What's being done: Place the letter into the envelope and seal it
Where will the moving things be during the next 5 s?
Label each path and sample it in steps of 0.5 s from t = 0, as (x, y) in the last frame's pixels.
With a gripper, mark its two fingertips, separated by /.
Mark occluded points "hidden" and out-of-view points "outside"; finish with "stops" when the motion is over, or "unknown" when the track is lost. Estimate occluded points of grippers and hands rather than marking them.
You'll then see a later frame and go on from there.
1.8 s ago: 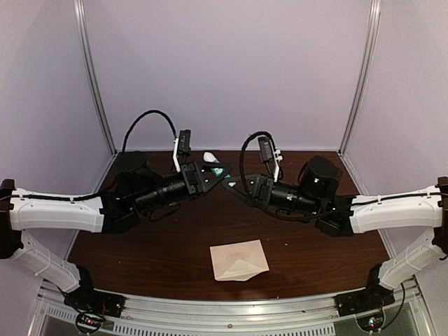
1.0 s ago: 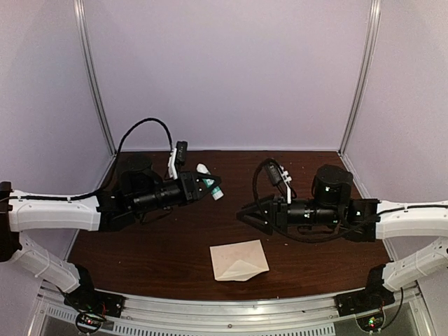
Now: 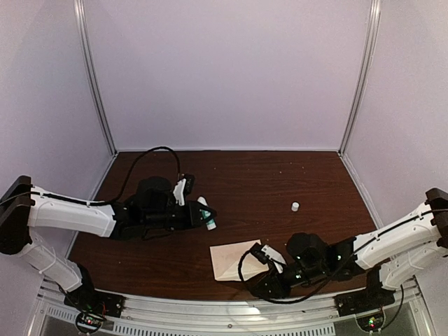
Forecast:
white and green glue stick: (206, 213) (205, 216) (205, 221) (212, 244) (214, 260) (214, 261) (214, 261) (214, 261) (214, 261) (213, 261) (208, 255)
tan paper envelope: (239, 260) (239, 260) (238, 258) (236, 255) (236, 255) (234, 255) (234, 255) (233, 254) (231, 253) stops
robot's left gripper: (211, 215)/(215, 214) (209, 218)/(213, 217) (209, 221)/(213, 220) (218, 250)/(222, 251) (218, 263)/(222, 264) (218, 264)/(222, 264) (218, 263)/(222, 264) (218, 263)/(222, 264) (218, 263)/(222, 264) (218, 263)/(221, 264) (208, 254)/(213, 255)
robot's right gripper: (251, 293)/(254, 288) (239, 276)/(243, 272) (238, 267)/(242, 264) (235, 262)/(238, 261) (234, 261)/(237, 261) (228, 258)/(231, 258) (232, 253)/(234, 254) (228, 253)/(230, 253) (230, 253)/(233, 254) (224, 252)/(226, 252) (224, 252)/(226, 252)

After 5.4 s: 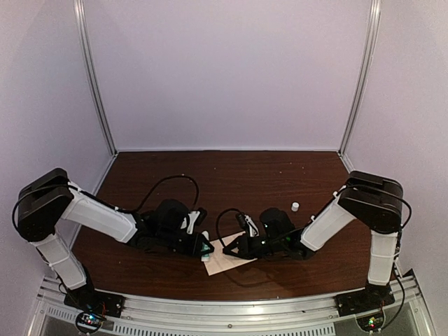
white and green glue stick: (205, 246) (206, 246) (205, 247) (205, 247) (205, 247) (203, 243) (190, 215) (190, 193) (190, 204) (191, 228) (196, 235)
tan paper envelope: (229, 252) (229, 252) (226, 250) (222, 249) (218, 246) stops
robot's left gripper: (208, 249)/(212, 249) (208, 249)/(213, 249) (208, 249)/(213, 250) (209, 250)/(213, 250) (209, 250)/(213, 250) (208, 250)/(212, 251) (192, 215)/(197, 215) (195, 194)/(199, 195) (196, 199)/(201, 200) (193, 232)/(198, 232) (199, 239)/(203, 239)
robot's right gripper: (224, 252)/(226, 252) (233, 254)/(235, 254) (224, 251)/(227, 251) (220, 247)/(222, 248) (216, 245)/(218, 246) (210, 243)/(212, 244) (231, 200)/(236, 203) (245, 180)/(249, 181) (235, 212)/(240, 213) (215, 239)/(219, 240) (213, 245)/(217, 246)

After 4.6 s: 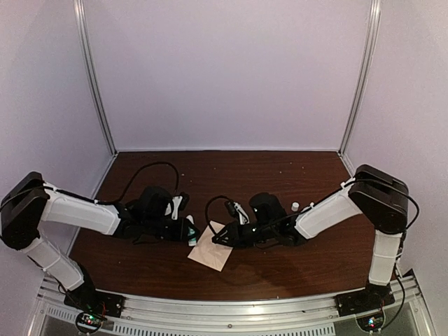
white and green glue stick: (191, 231) (196, 235) (198, 237) (198, 237) (192, 219) (192, 187) (209, 169) (217, 171) (221, 175) stops
robot's left gripper: (194, 233)/(198, 233) (199, 239)/(204, 239) (201, 239)/(205, 239) (201, 239)/(205, 239) (195, 234)/(199, 233) (186, 188)/(190, 188) (222, 170)/(223, 171) (231, 172)/(232, 175) (234, 176)/(234, 179) (235, 178)/(235, 180) (229, 173)/(231, 174)
robot's right gripper: (213, 240)/(218, 241) (212, 244)/(217, 246) (209, 241)/(213, 242) (209, 238)/(213, 239) (209, 231)/(218, 235) (237, 179)/(245, 181) (229, 199)/(225, 195) (226, 204)/(220, 201) (226, 204)/(218, 199) (225, 199)/(222, 197) (220, 190)/(221, 189)

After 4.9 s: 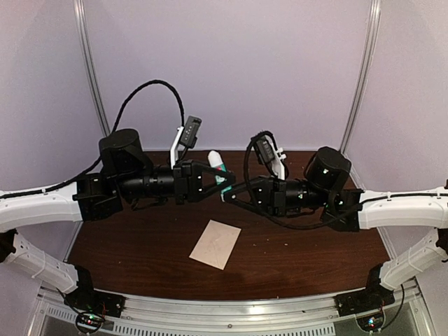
white and green glue stick: (221, 176) (212, 177) (207, 176) (209, 170) (212, 167) (214, 167) (212, 161) (209, 155) hidden hidden (200, 162)
robot's left gripper: (233, 176)/(234, 178) (218, 169)/(223, 168) (215, 181)/(220, 179) (215, 169)/(219, 168) (225, 165)/(225, 166) (228, 167)/(227, 169) (225, 160)/(226, 162) (214, 160)/(218, 159) (206, 174)/(210, 172) (211, 172)/(215, 170) (211, 160)/(212, 160)
robot's right gripper: (223, 196)/(222, 195) (213, 182)/(218, 181) (211, 193)/(218, 190) (232, 171)/(247, 164) (226, 188)/(218, 181) (218, 192)/(215, 190) (216, 180)/(215, 179) (209, 174)/(214, 172) (204, 187)/(210, 183) (208, 185)/(230, 176) (215, 186)/(218, 181)

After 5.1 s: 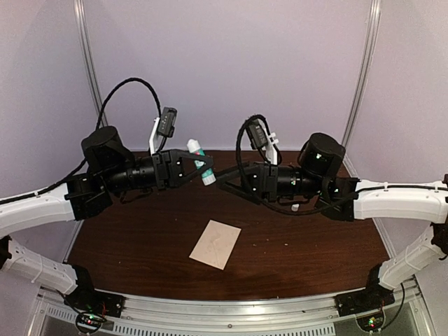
white and green glue stick: (201, 162) (202, 162) (205, 163) (203, 160) (202, 157) (197, 168) (197, 172) (195, 169) (197, 169) (198, 169) (201, 169)
robot's left gripper: (213, 161)/(213, 161) (215, 161)/(215, 163) (218, 162)/(217, 163) (214, 157)/(214, 158) (210, 157)/(213, 156) (204, 173)/(208, 171) (203, 169)/(207, 167) (206, 168)/(207, 169) (209, 167)/(208, 169) (209, 166)/(208, 168) (214, 167)/(213, 169)
robot's right gripper: (217, 182)/(213, 177) (212, 184)/(208, 182) (208, 184)/(205, 184) (204, 177)/(204, 176) (205, 174)/(210, 171) (202, 187)/(209, 183) (196, 184)/(218, 173) (207, 180)/(207, 176) (210, 179)/(206, 175) (214, 184)/(212, 182) (207, 192)/(204, 190)

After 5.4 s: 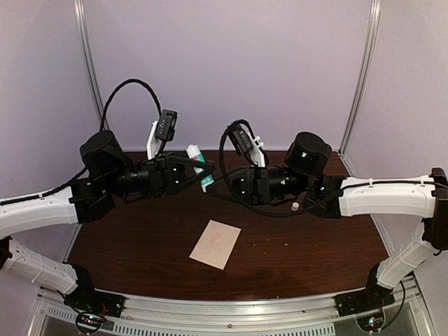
white and green glue stick: (201, 169) (197, 162) (192, 164) hidden hidden (191, 165) (191, 165) (189, 160) (186, 154) (188, 163) (192, 168)
robot's left gripper: (214, 167)/(213, 169) (210, 161)/(210, 162) (200, 165)/(204, 164) (199, 175)/(203, 172) (198, 162)/(200, 161) (203, 162)/(202, 164) (206, 163)/(204, 165) (205, 162)/(204, 164) (197, 154)/(200, 154) (200, 172)/(204, 170) (202, 166)/(203, 166)
robot's right gripper: (206, 191)/(204, 190) (201, 182)/(201, 181) (196, 182)/(202, 179) (198, 190)/(204, 186) (216, 172)/(227, 169) (207, 186)/(203, 183) (203, 186)/(200, 185) (201, 184)/(199, 184) (192, 171)/(195, 170) (196, 188)/(202, 185) (207, 184)/(213, 180)

